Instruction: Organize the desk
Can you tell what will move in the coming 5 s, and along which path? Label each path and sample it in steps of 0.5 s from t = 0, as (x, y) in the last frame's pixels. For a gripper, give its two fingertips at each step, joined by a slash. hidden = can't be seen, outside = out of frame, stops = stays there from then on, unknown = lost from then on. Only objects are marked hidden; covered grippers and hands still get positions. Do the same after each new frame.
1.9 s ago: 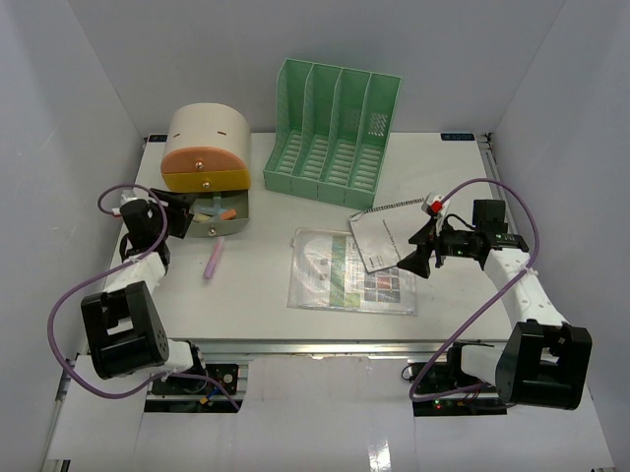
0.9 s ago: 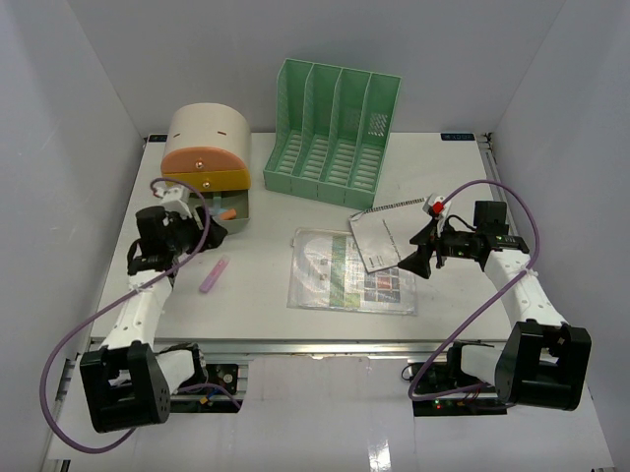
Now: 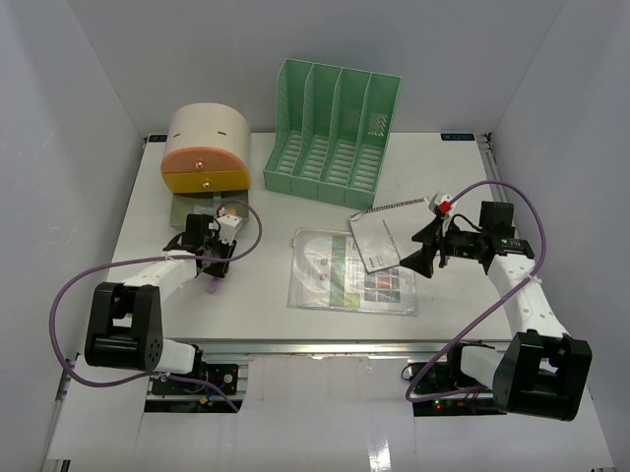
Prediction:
pink highlighter: (219, 274) (219, 275) (237, 231) (205, 204) (208, 198) (216, 200) (216, 200) hidden hidden hidden hidden
grey-green drawer: (210, 213) (210, 213) (210, 213) (210, 213) (210, 213) (210, 213) (210, 213) (212, 203) (214, 194) stops
robot's left gripper: (218, 266)/(227, 270) (223, 266)/(229, 268) (239, 223)/(245, 224) (193, 193)/(194, 186) (186, 207)/(189, 181) (190, 194)/(190, 194) (203, 247)/(203, 247) (204, 235)/(207, 214) (208, 220)/(211, 196) (209, 216)/(214, 194) (199, 220)/(220, 217)
robot's right gripper: (400, 261)/(411, 238) (401, 260)/(412, 237) (401, 259)/(413, 237) (403, 259)/(415, 236) (404, 258)/(417, 236) (403, 262)/(416, 240) (404, 259)/(419, 237) (404, 258)/(419, 236) (405, 258)/(420, 236) (405, 264)/(418, 239) (396, 294)/(390, 263)

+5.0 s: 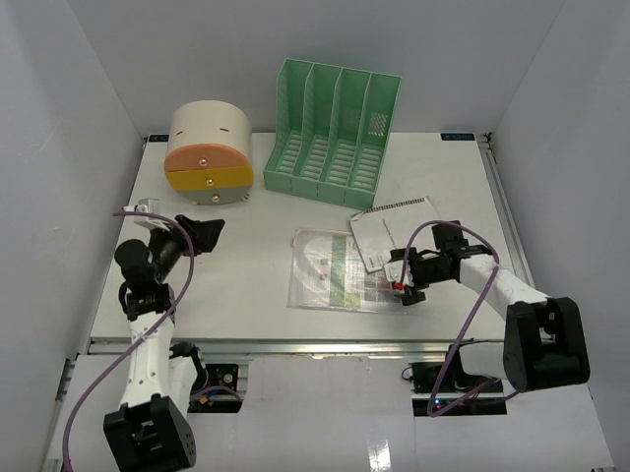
white spiral notebook: (396, 234) (397, 233) (398, 233) (399, 241) (399, 249) (405, 256) (405, 257) (405, 257) (405, 256) (408, 255) (395, 218)
robot's left gripper: (199, 221)/(221, 219) (204, 224)/(225, 224) (232, 230)/(248, 231) (278, 247)/(292, 244) (342, 245)/(358, 229) (367, 244)/(376, 234) (366, 251)/(380, 237) (354, 256)/(374, 243) (370, 255)/(386, 242) (382, 249)/(382, 249) (376, 223)/(376, 223)
robot's right gripper: (395, 294)/(388, 263) (381, 271)/(378, 254) (379, 265)/(379, 263) (382, 262)/(382, 261) (380, 263)/(380, 262) (381, 268)/(381, 267) (381, 268)/(381, 267) (380, 265)/(380, 264) (380, 263)/(380, 262) (380, 265)/(382, 257) (392, 244)/(407, 219)

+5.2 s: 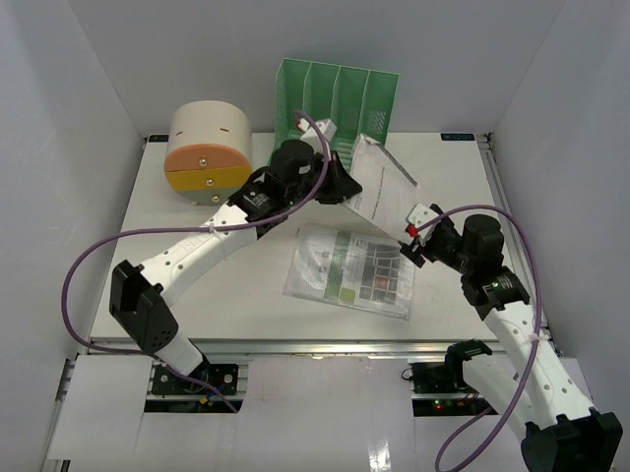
white spiral notebook: (382, 187) (328, 109) (332, 120) (335, 130) stops
clear document pouch: (349, 269) (349, 269) (349, 269) (349, 269) (349, 269) (349, 269) (349, 270) (347, 274) (342, 281) (341, 278) (341, 275)
robot's left gripper: (358, 185)/(358, 185) (317, 110)/(317, 110) (321, 124)/(321, 124) (325, 124)/(325, 124) (328, 130)/(357, 138) (257, 183)/(290, 190) (262, 278)/(282, 273) (275, 305)/(290, 291) (277, 311)/(291, 293) (277, 306)/(292, 289) (304, 223)/(326, 240)
robot's right gripper: (399, 240)/(416, 216) (408, 247)/(428, 226) (407, 249)/(427, 227) (408, 249)/(428, 228) (397, 268)/(416, 238) (392, 253)/(402, 229) (387, 261)/(394, 237) (389, 251)/(390, 248) (385, 253)/(386, 252) (380, 237)/(380, 236) (380, 238)/(380, 238)

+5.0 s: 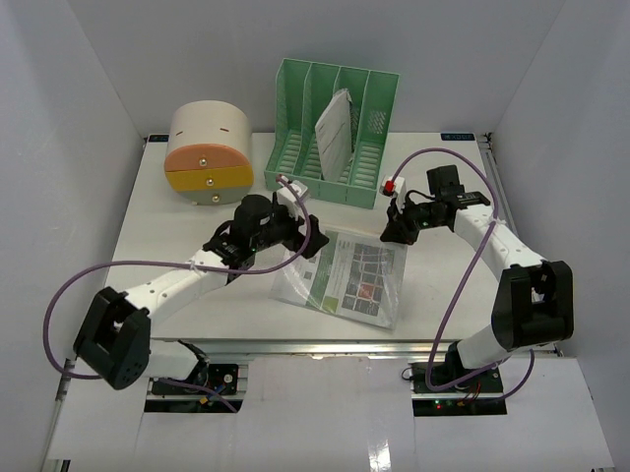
clear document pouch: (341, 275) (341, 275) (341, 275) (342, 283) (344, 288) (343, 289) (343, 291) (342, 292) (338, 275) (329, 234) (320, 192)
robot's left gripper: (304, 223)/(326, 240) (278, 206)/(295, 213) (286, 229)/(299, 230) (295, 234)/(307, 234) (297, 231)/(311, 233) (271, 216)/(291, 221) (258, 256)/(278, 255) (276, 233)/(294, 238) (297, 246)/(301, 250) (309, 239)/(309, 239) (299, 193)/(299, 193)
robot's right gripper: (380, 238)/(380, 238) (381, 239)/(381, 239) (380, 241)/(380, 240) (376, 243)/(376, 243) (373, 268)/(381, 245) (358, 268)/(367, 244) (353, 255)/(353, 254) (350, 253)/(350, 253) (348, 252)/(348, 251) (351, 243)/(351, 238) (373, 221)/(389, 191)

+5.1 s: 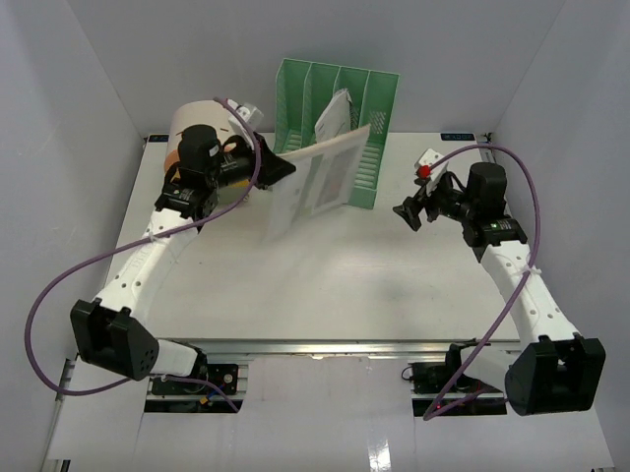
clear document pouch: (318, 181) (316, 154) (336, 154) (353, 155) (350, 149) (352, 152) (351, 151) (350, 147) (350, 147) (352, 145) (357, 137)
robot's left gripper: (295, 166)/(295, 166) (294, 134)/(294, 134) (322, 124)/(322, 124) (333, 130)/(333, 130) (329, 119)/(329, 119) (336, 130)/(336, 130) (346, 132)/(346, 132) (344, 120)/(344, 120) (344, 120)/(344, 120) (345, 120)/(345, 120) (340, 117)/(352, 115)
robot's right gripper: (392, 208)/(413, 182) (393, 223)/(412, 197) (390, 246)/(401, 213) (392, 252)/(399, 217) (393, 250)/(399, 215) (392, 251)/(398, 216) (363, 244)/(364, 207) (334, 211)/(351, 177) (321, 182)/(354, 165) (335, 185)/(342, 183) (343, 178)/(344, 178)

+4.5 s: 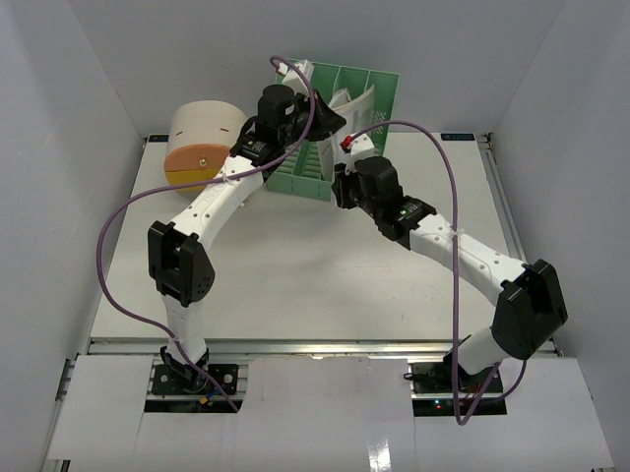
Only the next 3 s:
clear document pouch: (352, 145) (357, 137) (365, 129) (370, 123) (359, 122) stops
robot's left gripper: (345, 120)/(345, 120) (342, 117)/(349, 116) (317, 99)/(345, 97) (252, 163)/(282, 167) (249, 208)/(278, 215) (250, 246)/(277, 259) (248, 249)/(275, 263)
robot's right gripper: (334, 186)/(343, 183) (343, 179)/(344, 179) (358, 143)/(359, 142) (373, 108)/(386, 108) (381, 128)/(411, 118) (408, 231)/(438, 217) (422, 243)/(456, 236)

